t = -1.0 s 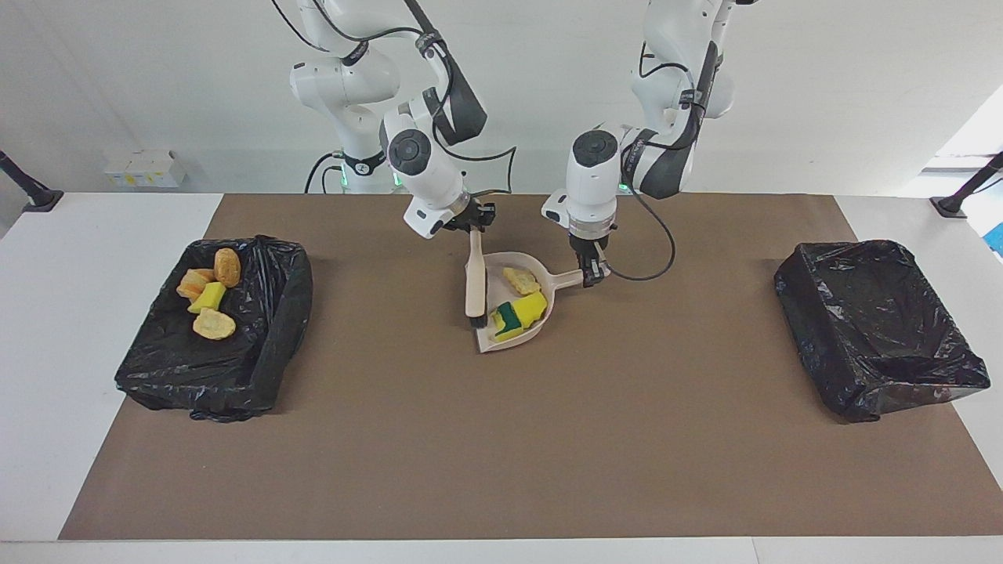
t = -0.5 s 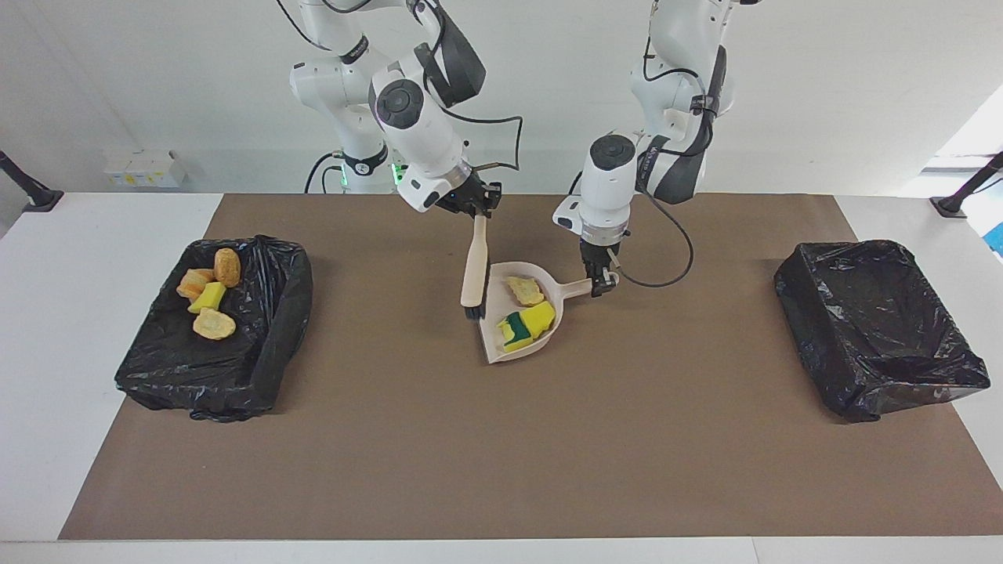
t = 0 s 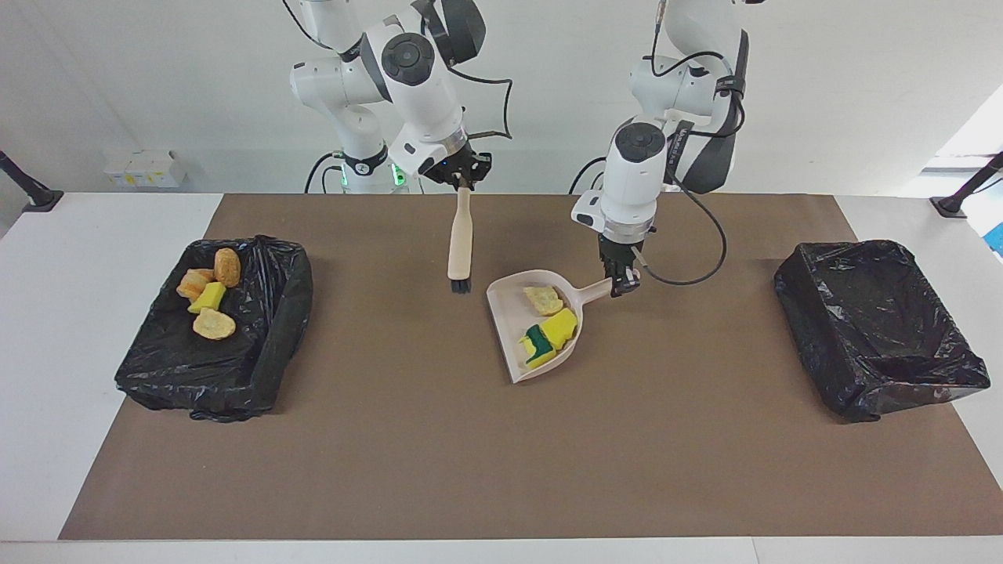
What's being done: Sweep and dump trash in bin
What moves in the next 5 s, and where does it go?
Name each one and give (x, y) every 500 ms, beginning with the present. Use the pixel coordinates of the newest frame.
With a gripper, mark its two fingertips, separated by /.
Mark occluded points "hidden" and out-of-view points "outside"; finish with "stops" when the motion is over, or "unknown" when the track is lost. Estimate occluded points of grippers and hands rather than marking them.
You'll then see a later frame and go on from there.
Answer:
beige dustpan: (538, 320) (602, 318) (694, 311) (798, 273) (888, 268) (938, 281) (929, 288) (935, 278) (943, 266) (854, 251) (737, 248)
beige brush with black bristles: (461, 237) (487, 226) (520, 237) (522, 250) stops
green and yellow sponge: (536, 346) (597, 346) (685, 339) (787, 298) (883, 292) (931, 308) (895, 320) (883, 323) (875, 326) stops
yellow sponge piece: (559, 327) (624, 327) (714, 322) (817, 287) (914, 278) (968, 288) (925, 297) (903, 296) (884, 295) hidden (887, 296)
golden pastry piece: (542, 299) (604, 295) (693, 289) (794, 254) (878, 248) (929, 258) (855, 295) (842, 301) stops
robot's left gripper: (611, 284)/(617, 295) (679, 283)/(686, 296) (781, 282)/(789, 297) (886, 255)/(894, 269) (980, 234)/(994, 247) outside outside outside outside (950, 184)/(958, 200) (825, 195)/(832, 210)
robot's right gripper: (460, 188)/(472, 187) (481, 180)/(493, 179) (516, 198)/(526, 198) (515, 213)/(525, 213) (516, 217)/(527, 216) (516, 220)/(527, 220) (494, 235)/(531, 235) (446, 278)/(489, 281) (387, 287)/(435, 291) (271, 269)/(328, 273) (215, 193)/(274, 199)

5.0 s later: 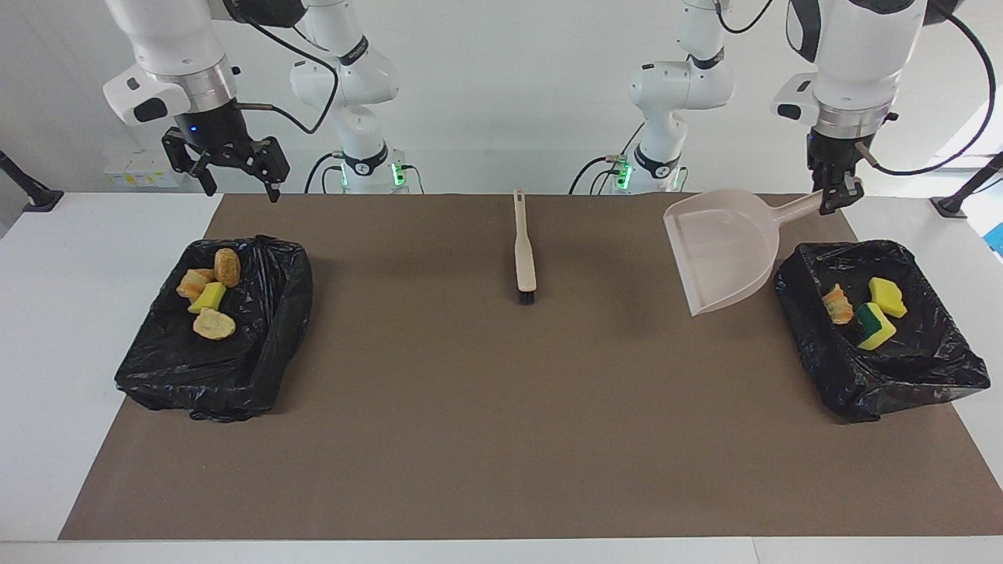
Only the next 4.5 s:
beige dustpan: (727, 248) (669, 289) (625, 341) (588, 399) (547, 413) (533, 405) stops
robot's left gripper: (815, 197)/(823, 211) (743, 224)/(757, 236) (673, 262)/(689, 270) (601, 314)/(618, 318) (544, 333)/(560, 335) (527, 316)/(564, 315) (586, 290)/(633, 284) (698, 264)/(751, 263) (761, 259)/(817, 263) (766, 249)/(821, 254)

